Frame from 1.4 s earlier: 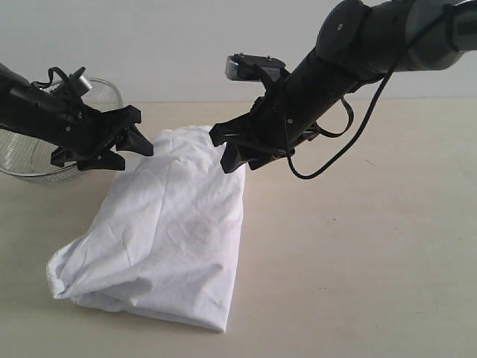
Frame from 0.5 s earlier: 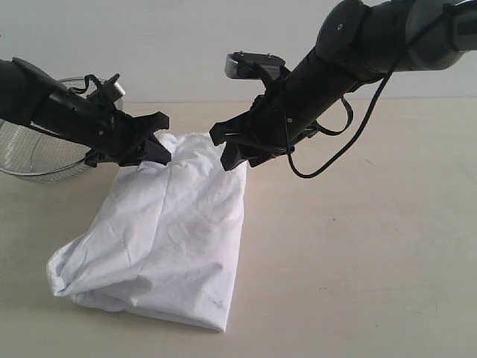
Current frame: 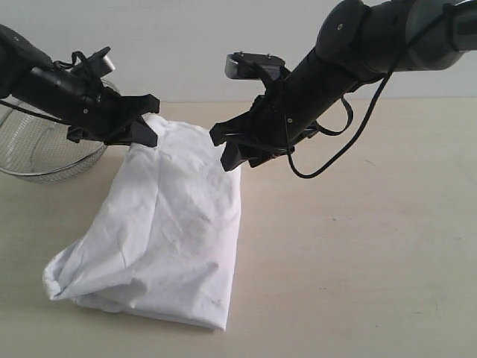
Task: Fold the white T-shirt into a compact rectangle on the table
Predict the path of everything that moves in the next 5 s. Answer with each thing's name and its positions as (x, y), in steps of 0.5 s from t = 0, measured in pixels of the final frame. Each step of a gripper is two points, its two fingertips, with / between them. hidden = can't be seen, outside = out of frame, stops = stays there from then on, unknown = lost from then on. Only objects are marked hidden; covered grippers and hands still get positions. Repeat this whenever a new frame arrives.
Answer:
white T-shirt: (164, 231) (161, 232) (158, 234) (157, 234) (157, 234) (156, 238) stops
robot's left gripper: (152, 144)/(154, 144) (125, 156)/(127, 156) (121, 162)/(126, 162) (101, 143)/(135, 139) (151, 195)/(154, 195) (132, 260)/(135, 260) (127, 249)/(130, 250) (116, 252)/(119, 252) (143, 189)/(146, 189) (115, 204)/(118, 204) (101, 208)/(104, 209)
robot's right gripper: (220, 164)/(245, 162) (220, 165)/(245, 163) (219, 184)/(244, 182) (218, 184)/(243, 183) (224, 163)/(226, 163) (221, 248)/(221, 248) (184, 272)/(184, 272) (212, 285)/(212, 285) (190, 203)/(190, 203) (192, 214)/(192, 214) (194, 224)/(194, 224)

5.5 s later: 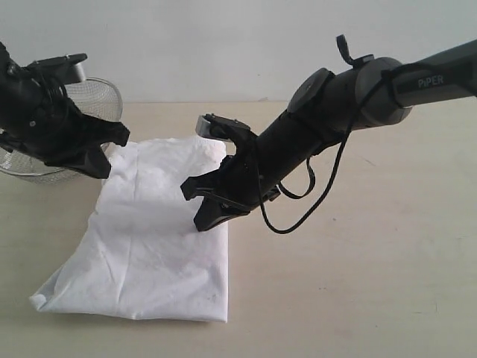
white T-shirt: (155, 238) (155, 238) (155, 238) (155, 238) (155, 238) (155, 238) (153, 237) (149, 236) (174, 225) (247, 195) (299, 180)
robot's left gripper: (103, 174)/(106, 174) (105, 249)/(108, 249) (91, 268)/(94, 268) (80, 245)/(83, 245) (96, 259)/(99, 259) (96, 251)/(99, 250) (95, 249)/(99, 249) (95, 248)/(99, 248) (95, 248)/(99, 248) (96, 247)/(99, 246) (96, 243)/(99, 243)
robot's right gripper: (194, 226)/(194, 226) (194, 226)/(194, 226) (197, 224)/(197, 224) (248, 176)/(257, 177) (219, 192)/(251, 204) (212, 205)/(241, 219) (191, 206)/(218, 223) (182, 212)/(195, 219) (219, 202)/(219, 203) (281, 162)/(282, 163) (354, 139)/(355, 139)

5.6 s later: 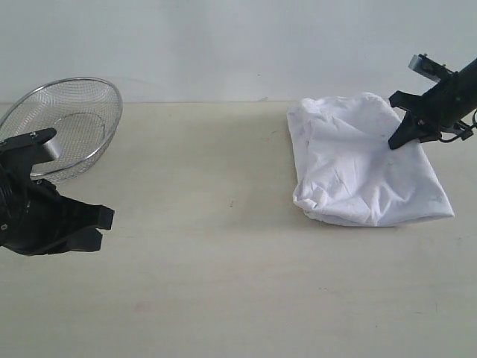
robot's left gripper: (96, 243)/(99, 243) (96, 240)/(99, 240) (95, 239)/(99, 238) (95, 238)/(99, 238) (103, 229)/(106, 228) (105, 230)/(108, 229) (105, 230)/(108, 229) (105, 230)/(108, 229) (92, 198)/(95, 197) outside outside
robot's right gripper: (392, 146)/(393, 146) (390, 155)/(391, 156) (378, 149)/(403, 160) (390, 92)/(418, 105) (415, 31)/(416, 32) (411, 133)/(413, 133) (424, 244)/(425, 244) stops

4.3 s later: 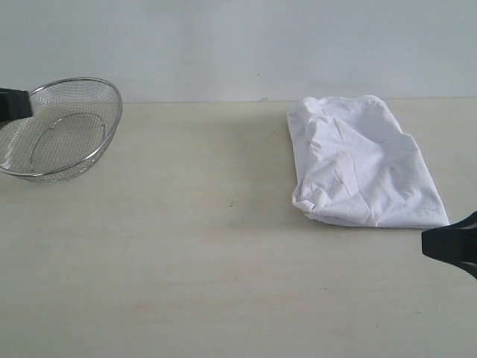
robot's left gripper: (24, 101)/(28, 101) outside outside outside outside stops
robot's right gripper: (423, 244)/(424, 244) (423, 244)/(424, 244) (423, 243)/(424, 244) (423, 243)/(424, 244) (423, 243)/(424, 243) (423, 243)/(424, 243) (470, 163)/(471, 162) outside outside outside outside

